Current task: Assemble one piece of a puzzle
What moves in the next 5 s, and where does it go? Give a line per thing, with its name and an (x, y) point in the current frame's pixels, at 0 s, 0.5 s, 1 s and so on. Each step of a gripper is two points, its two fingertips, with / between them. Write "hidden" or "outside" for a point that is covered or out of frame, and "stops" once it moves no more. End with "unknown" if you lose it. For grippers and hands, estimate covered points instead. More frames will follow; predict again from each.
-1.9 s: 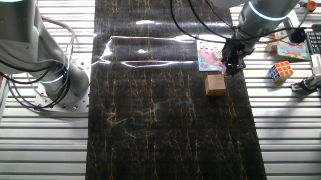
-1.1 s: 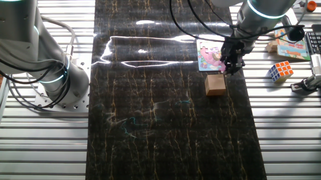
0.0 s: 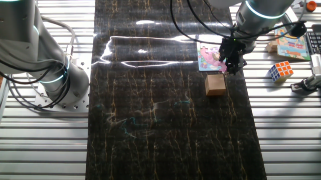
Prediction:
pink puzzle piece: (224, 68) (224, 67) (222, 65) (220, 62) (217, 58) (212, 53) (209, 50) (208, 50) (206, 50) stops
gripper: (221, 62)/(226, 73) (221, 63)/(227, 73) (220, 63)/(227, 72) (220, 63)/(226, 73) (213, 53)/(218, 63) (209, 47)/(214, 56) (206, 47)/(214, 54) (202, 46)/(211, 52) (200, 48)/(210, 53) stops

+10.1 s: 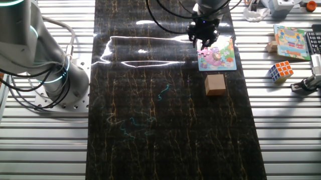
gripper: (194, 47)/(202, 50) (196, 48)/(199, 51) (200, 50)/(202, 56) (206, 49)/(208, 58) (207, 49)/(207, 57) (207, 48)/(206, 56) stops

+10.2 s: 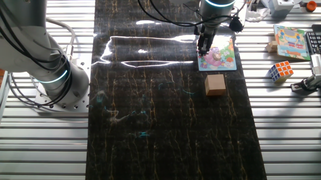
gripper: (203, 49)/(202, 55) (203, 49)/(202, 54) (201, 47)/(201, 52) (201, 46)/(201, 51) (200, 46)/(201, 51) (200, 47)/(202, 52) (202, 48)/(206, 52) stops

